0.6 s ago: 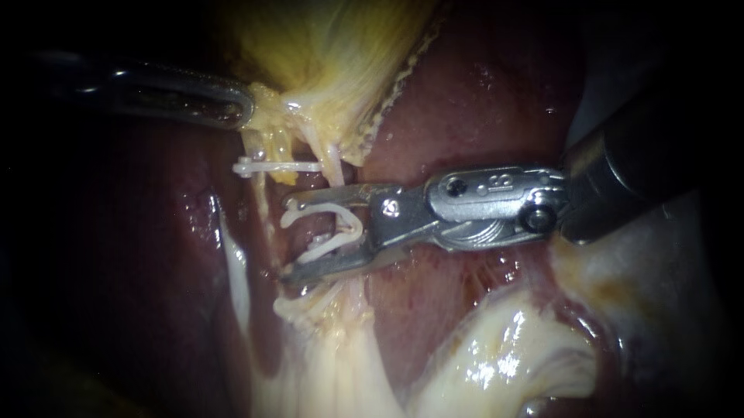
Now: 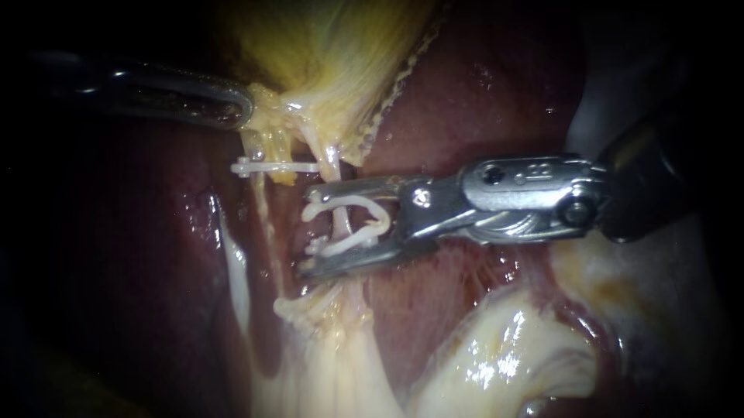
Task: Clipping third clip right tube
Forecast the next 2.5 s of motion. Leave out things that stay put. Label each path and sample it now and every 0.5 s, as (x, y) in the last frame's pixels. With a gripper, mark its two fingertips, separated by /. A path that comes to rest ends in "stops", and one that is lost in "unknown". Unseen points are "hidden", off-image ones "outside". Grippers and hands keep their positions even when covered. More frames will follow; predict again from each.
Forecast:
white surgical clip: (348, 225) (388, 210) (368, 203) (347, 195) (333, 183) (330, 173)
right gripper (clip applier): (310, 195)/(300, 269) (352, 182)/(344, 252) (325, 178)/(323, 239) (298, 173)/(302, 225) (279, 172)/(287, 206) (277, 173)/(284, 188)

